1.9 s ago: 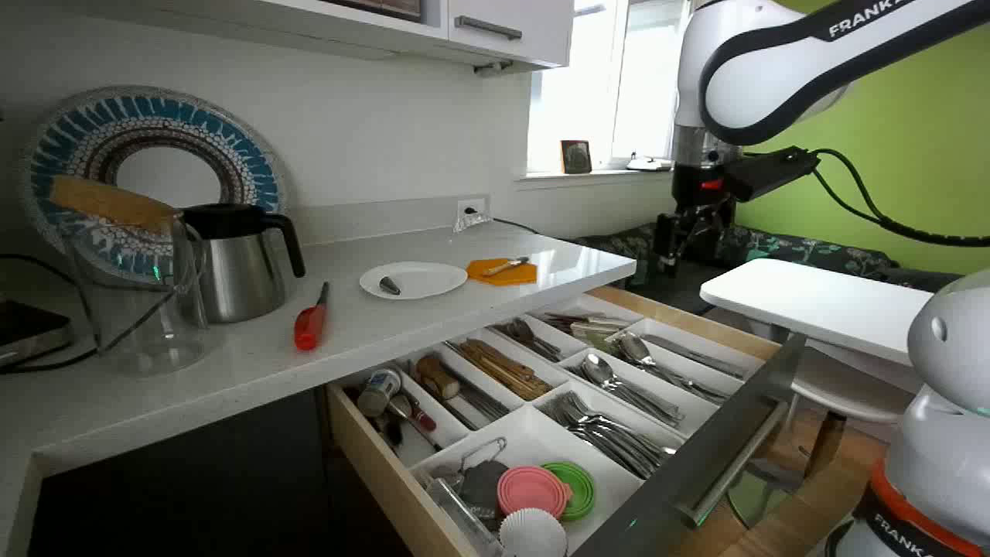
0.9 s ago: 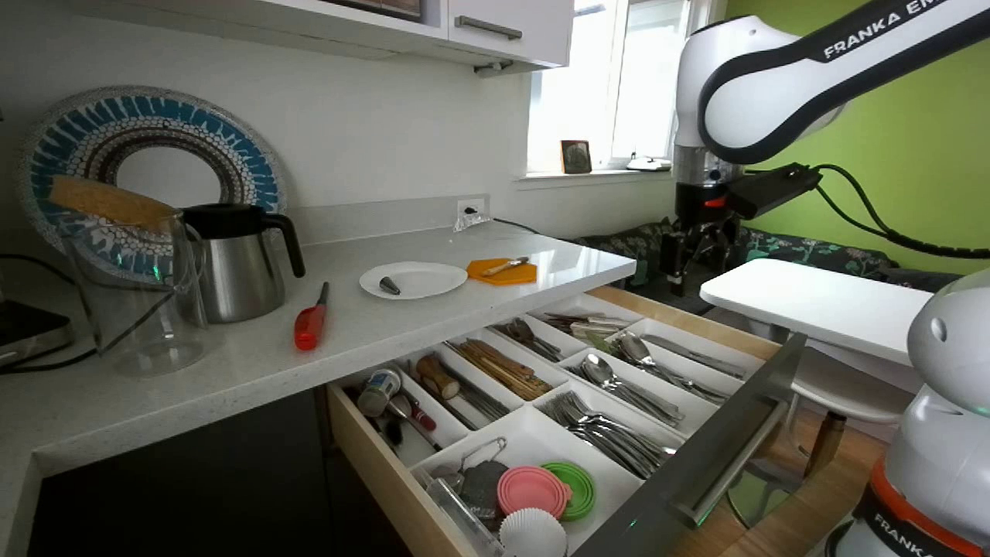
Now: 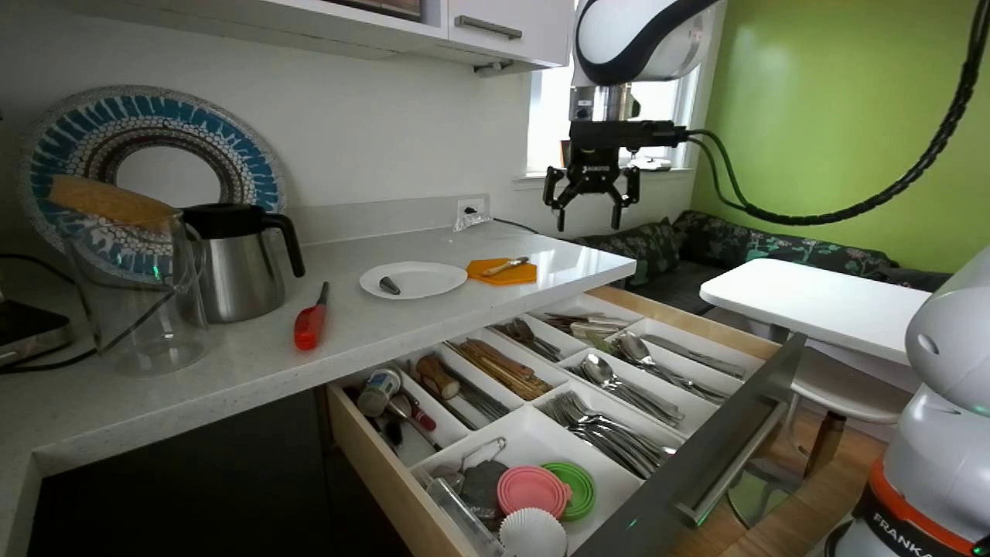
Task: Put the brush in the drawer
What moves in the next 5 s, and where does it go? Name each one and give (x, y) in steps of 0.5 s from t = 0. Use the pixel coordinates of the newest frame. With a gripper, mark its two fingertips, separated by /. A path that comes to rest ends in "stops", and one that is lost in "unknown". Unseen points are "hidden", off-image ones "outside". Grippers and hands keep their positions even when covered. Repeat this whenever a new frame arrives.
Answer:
wooden-handled brush: (506, 266) (506, 266) (506, 266) (506, 266) (506, 266) (506, 266) (506, 266) (505, 266) (505, 265) (505, 261) (511, 245)
gripper: (614, 229)/(564, 231) (575, 230)/(530, 224) (559, 237)/(521, 231) (560, 234)/(522, 229) (559, 235)/(522, 229) (544, 253)/(509, 245) (529, 262)/(498, 252) (515, 266)/(495, 259) (510, 268)/(493, 263) (509, 261)/(505, 259) (513, 244)/(508, 244)

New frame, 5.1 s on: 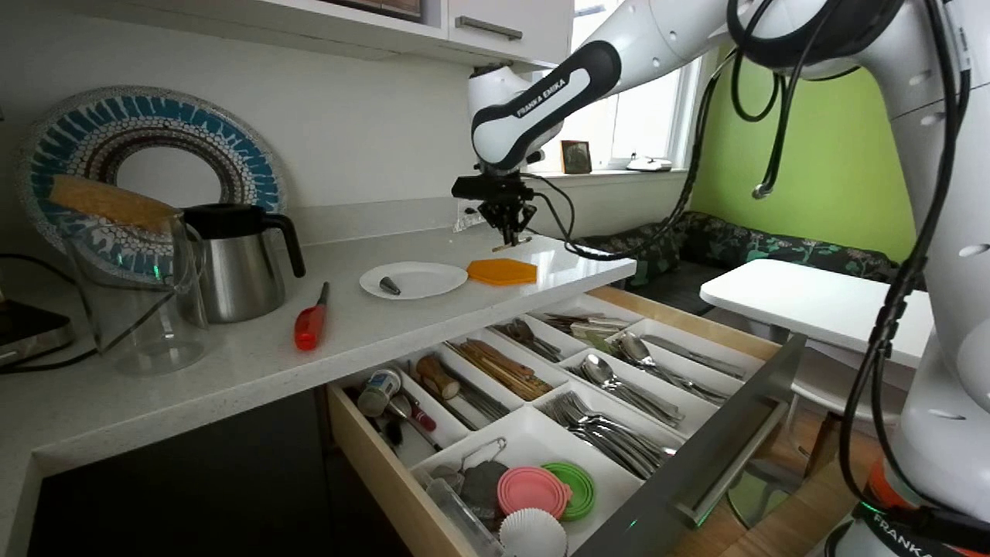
wooden-handled brush: (512, 243) (534, 240) (557, 265) (576, 329) (576, 353) (572, 370) (568, 413) (563, 456) (560, 481) hidden hidden
gripper: (515, 244)/(510, 243) (540, 237)/(534, 237) (562, 259)/(555, 259) (594, 333)/(585, 332) (585, 340)/(576, 338) (580, 360)/(571, 358) (582, 406)/(572, 405) (577, 439)/(568, 438) (556, 452)/(547, 451) (525, 460)/(516, 459) (509, 461)/(499, 461)

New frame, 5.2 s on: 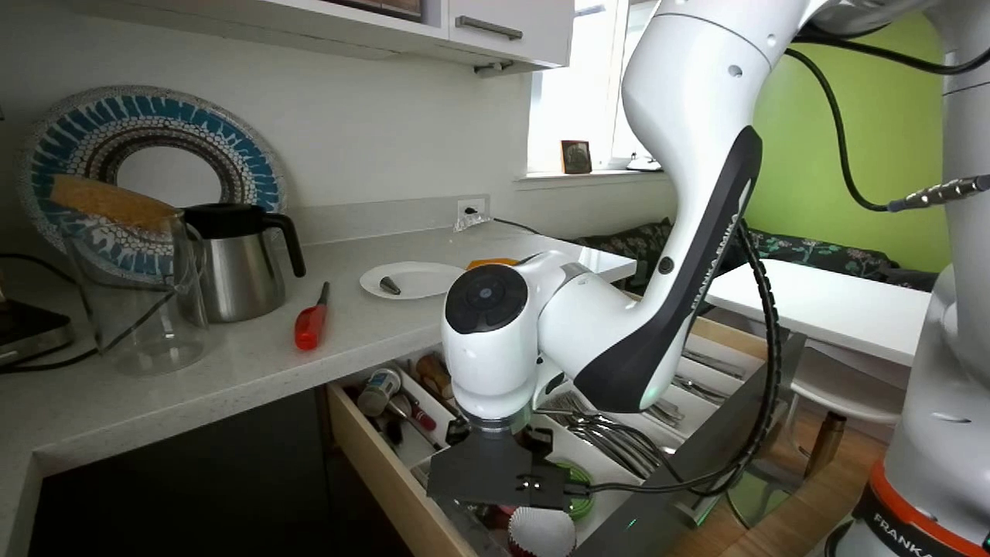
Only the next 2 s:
gripper: (511, 464)/(489, 463) (512, 448)/(455, 444) (524, 419)/(458, 426) (520, 379)/(458, 396) (556, 277)/(505, 286)

